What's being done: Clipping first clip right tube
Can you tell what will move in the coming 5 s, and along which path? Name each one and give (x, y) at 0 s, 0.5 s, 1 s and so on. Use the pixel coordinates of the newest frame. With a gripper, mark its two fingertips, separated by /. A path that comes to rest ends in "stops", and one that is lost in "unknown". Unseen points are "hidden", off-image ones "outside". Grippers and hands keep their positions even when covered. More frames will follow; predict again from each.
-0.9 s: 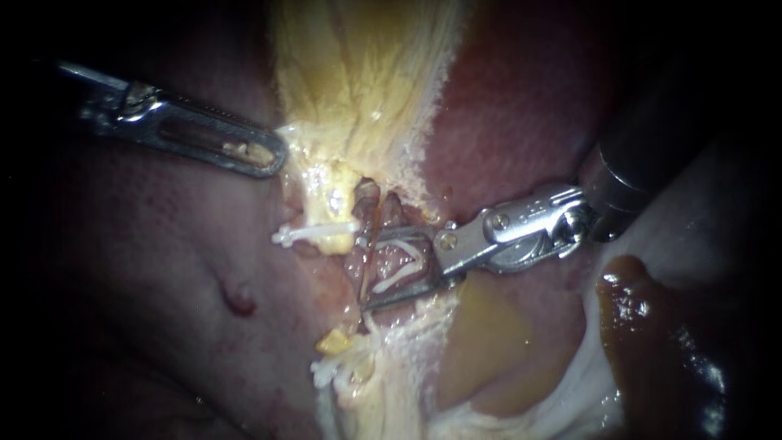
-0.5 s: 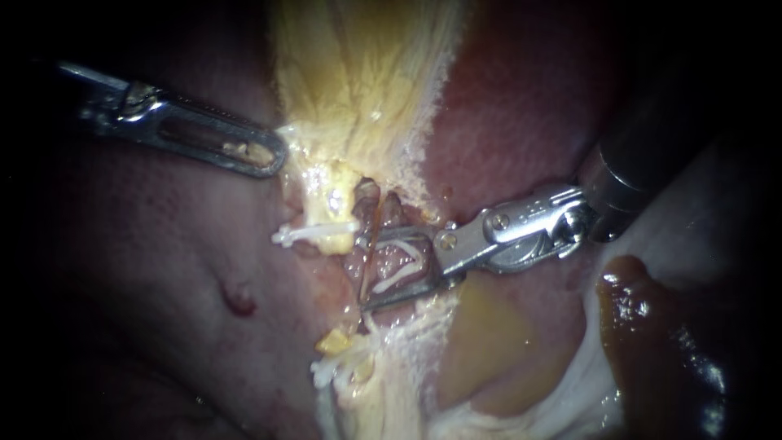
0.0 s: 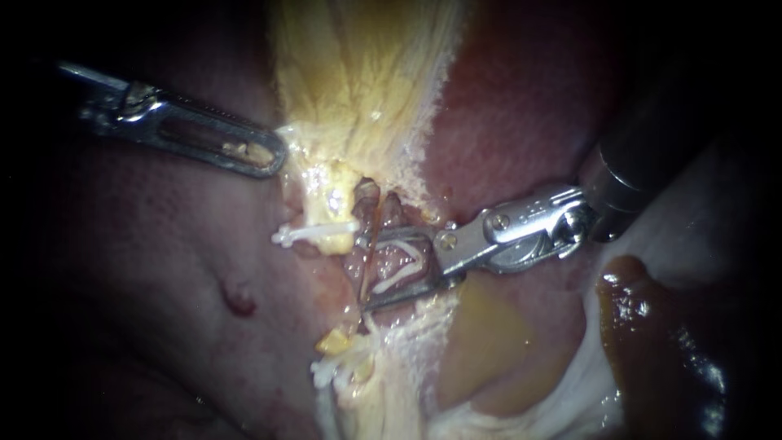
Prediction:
white surgical clip: (395, 263) (395, 279) (394, 291) (393, 297) (400, 304) (407, 313) (407, 317) (398, 331) (391, 339) (388, 338) (385, 337)
thin reddish tube: (370, 253) (373, 255) (387, 259) (393, 260) stops
right gripper: (357, 241)/(362, 307) (356, 255)/(360, 324) (353, 267)/(360, 335) (352, 273)/(360, 341) (356, 283)/(366, 351) (359, 297)/(372, 363) (357, 303)/(372, 368) (348, 320)/(367, 383) (343, 334)/(361, 386) (342, 338)/(356, 374) (341, 343)/(350, 363)

